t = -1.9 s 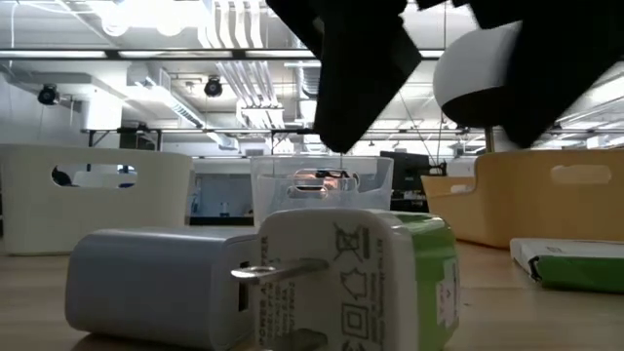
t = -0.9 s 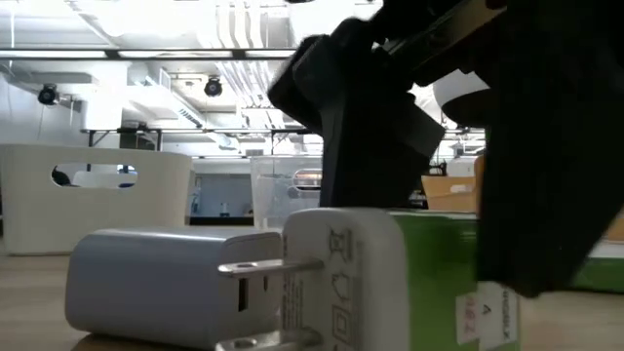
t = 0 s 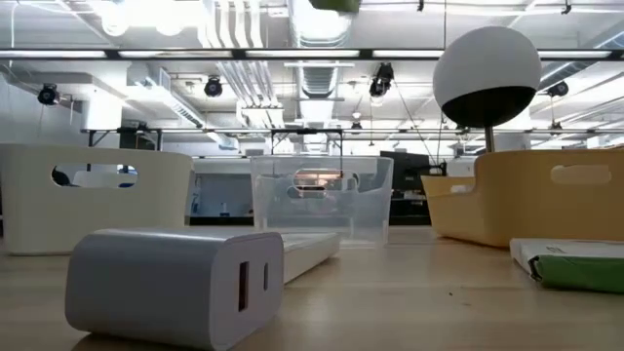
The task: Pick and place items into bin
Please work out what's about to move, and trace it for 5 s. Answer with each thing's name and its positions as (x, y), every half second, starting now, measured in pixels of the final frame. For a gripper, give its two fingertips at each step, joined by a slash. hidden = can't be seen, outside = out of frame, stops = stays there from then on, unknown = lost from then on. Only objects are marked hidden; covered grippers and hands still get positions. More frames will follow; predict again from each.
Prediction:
green and white power adapter: (334, 2) (325, 220) stops
gray USB charger: (175, 288) (175, 288) (175, 288) (175, 288) (175, 288) (113, 293) (124, 187) (182, 81) (311, 95) (329, 142) (346, 189)
robot's right gripper: outside/(332, 6) (314, 127)/(332, 132) (329, 0)/(333, 49) (101, 16)/(205, 94) (132, 256)/(243, 223) outside/(207, 295) (49, 317)/(164, 278) (241, 45)/(277, 72) (310, 126)/(324, 121) (327, 150)/(329, 135) (331, 36)/(337, 56)

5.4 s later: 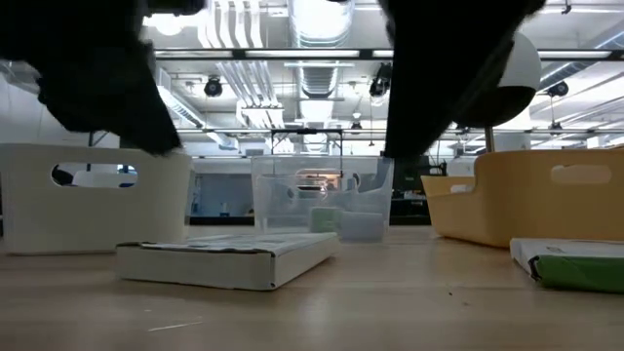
Acer card reader box: (230, 259) (230, 259) (230, 259) (230, 259) (229, 259) (228, 259) (225, 267) (248, 280) (259, 285) (259, 285) (266, 280)
robot's left gripper: (173, 142)/(173, 142) (164, 215)/(164, 215) (163, 194)/(163, 194) (190, 181)/(190, 181) (183, 201)/(183, 201) (195, 227)/(195, 227) (209, 249)/(209, 249) (248, 214)/(248, 214) (250, 138)/(250, 138) (202, 229)/(202, 229) (234, 268)/(234, 268)
robot's right gripper: (392, 166)/(392, 166) (366, 252)/(366, 252) (293, 222)/(293, 222) (389, 252)/(389, 252) (322, 264)/(322, 264) (324, 278)/(324, 278) (303, 273)/(303, 273) (382, 228)/(382, 228) (501, 250)/(501, 250) (429, 273)/(429, 273) (382, 261)/(382, 261)

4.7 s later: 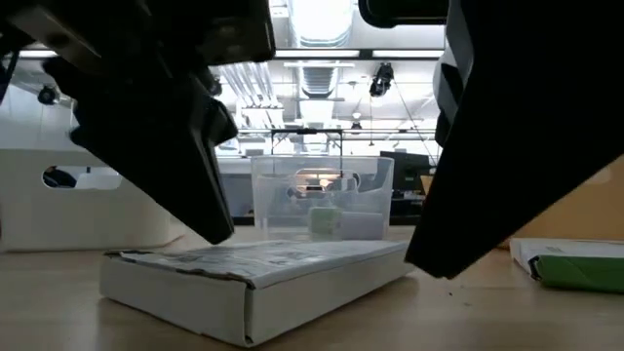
Acer card reader box: (259, 285) (271, 277) (258, 244) (240, 203) (233, 189) (234, 193) (310, 148) (538, 34) (530, 132) (525, 180) hidden
robot's left gripper: (224, 235)/(224, 235) (224, 282)/(224, 282) (204, 299)/(204, 299) (207, 297)/(207, 297) (208, 297)/(208, 297) (211, 295)/(211, 295) (225, 206)/(225, 206) (250, 21)/(250, 21) outside outside outside
robot's right gripper: (413, 270)/(413, 270) (384, 259)/(384, 259) (510, 245)/(460, 229) (367, 123)/(349, 110) (324, 141)/(307, 130) (332, 201)/(309, 183) (377, 146)/(373, 145) outside/(583, 2) (544, 102)/(549, 104) (507, 155)/(518, 163) (543, 126)/(569, 135)

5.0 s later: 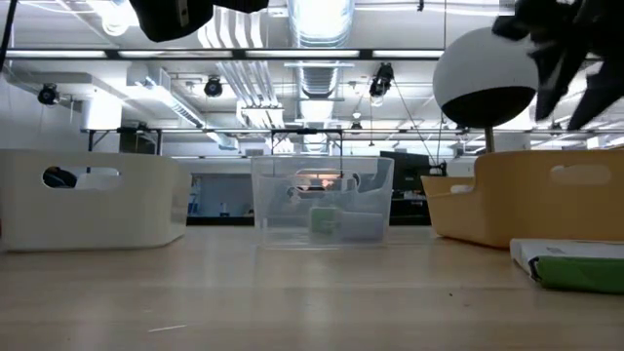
Acer card reader box: (583, 265) (583, 265) (583, 265) (581, 266) (578, 266) (519, 282) (460, 298) (460, 298) (466, 298) (470, 299) (499, 299)
robot's left gripper: outside (269, 18)/(269, 18) outside outside (583, 3)/(583, 3) (452, 176)/(452, 176) (326, 183)/(326, 183) (322, 233)/(322, 233) (314, 290)/(314, 290) (314, 300)/(314, 300) (368, 209)/(368, 209)
robot's right gripper: (543, 126)/(569, 135) outside outside outside outside outside outside outside (494, 237)/(494, 237) outside outside

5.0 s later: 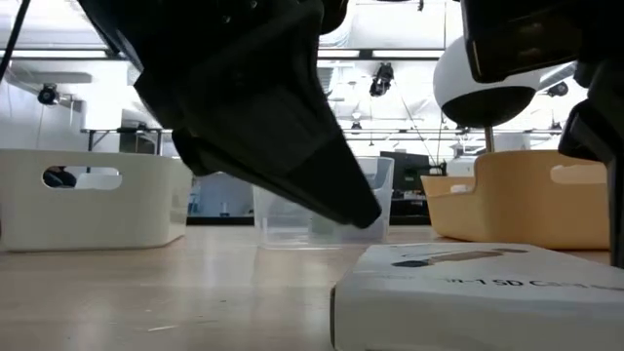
Acer card reader box: (499, 299) (521, 300) (483, 298) (434, 295) (380, 294) (324, 294) (324, 295) (324, 296) (325, 296) (373, 207) (300, 239)
robot's left gripper: (368, 209)/(368, 209) (377, 250)/(377, 250) (398, 201)/(398, 201) (327, 287)/(327, 287) (271, 345)/(271, 345) (245, 335)/(245, 335) (228, 229)/(228, 229) (226, 282)/(226, 282) (252, 269)/(252, 269) (329, 178)/(329, 178) (411, 98)/(411, 97)
robot's right gripper: outside outside outside outside outside/(586, 179) (514, 271)/(452, 240) (431, 236)/(395, 205) (495, 272)/(461, 247) (490, 321)/(490, 311) (512, 344)/(509, 335) (448, 321)/(453, 315)

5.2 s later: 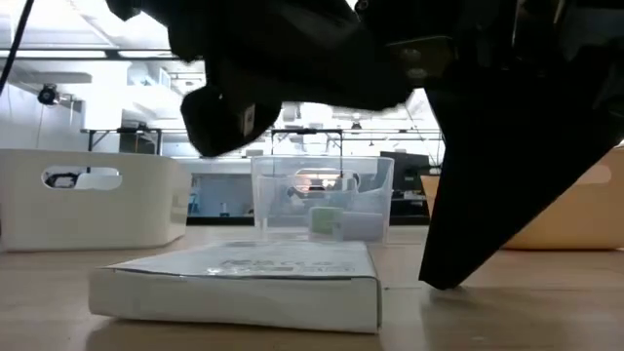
Acer card reader box: (239, 285) (232, 286) (224, 287) (217, 277) (210, 267) (207, 250) (222, 226) (216, 248) (204, 266) (190, 263) (181, 261)
robot's left gripper: (405, 88)/(405, 88) (250, 230)/(250, 230) (221, 199)/(221, 199) (155, 272)/(155, 272) (140, 287)/(140, 287) (160, 233)/(160, 233) (162, 222)/(162, 222) (150, 212)/(150, 212) (189, 238)/(189, 238) (168, 261)/(168, 261) (120, 298)/(120, 298)
robot's right gripper: (448, 321)/(452, 315) (429, 318)/(433, 313) (420, 316)/(427, 311) (385, 308)/(392, 302) (360, 277)/(362, 265) (310, 241)/(321, 234) (310, 245)/(324, 239) (330, 255)/(339, 247) (354, 265)/(361, 258) (321, 242)/(333, 240) (320, 256)/(301, 220)

